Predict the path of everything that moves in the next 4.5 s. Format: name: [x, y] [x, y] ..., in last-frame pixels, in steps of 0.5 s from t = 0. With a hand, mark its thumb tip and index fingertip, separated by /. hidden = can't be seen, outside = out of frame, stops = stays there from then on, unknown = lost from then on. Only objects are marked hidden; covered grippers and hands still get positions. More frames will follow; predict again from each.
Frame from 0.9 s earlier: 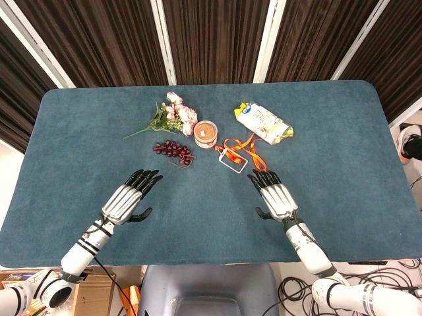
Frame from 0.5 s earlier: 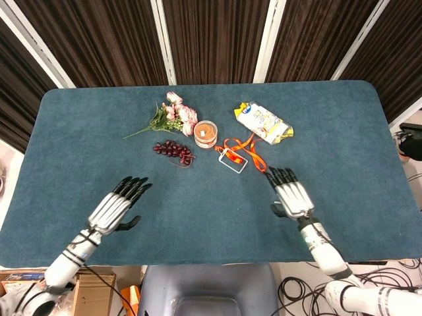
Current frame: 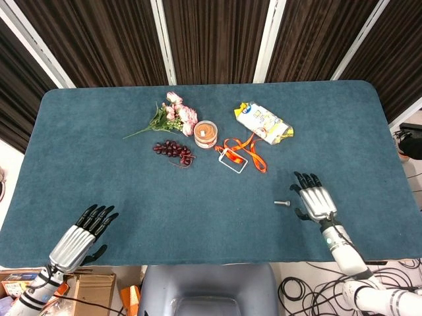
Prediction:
small silver bolt: [282, 203] [282, 203] [282, 205] [283, 205] [285, 203] [287, 201] [284, 200] [287, 202] [293, 203] [293, 202]
right robot hand: [296, 209]/[291, 188] [280, 211]/[276, 199] [278, 209]/[276, 201] [278, 209]/[277, 202] [280, 205]/[280, 199] [282, 203]/[283, 197] [281, 202]/[282, 196] [285, 204]/[286, 199] [295, 205]/[295, 199] [297, 203]/[295, 188]

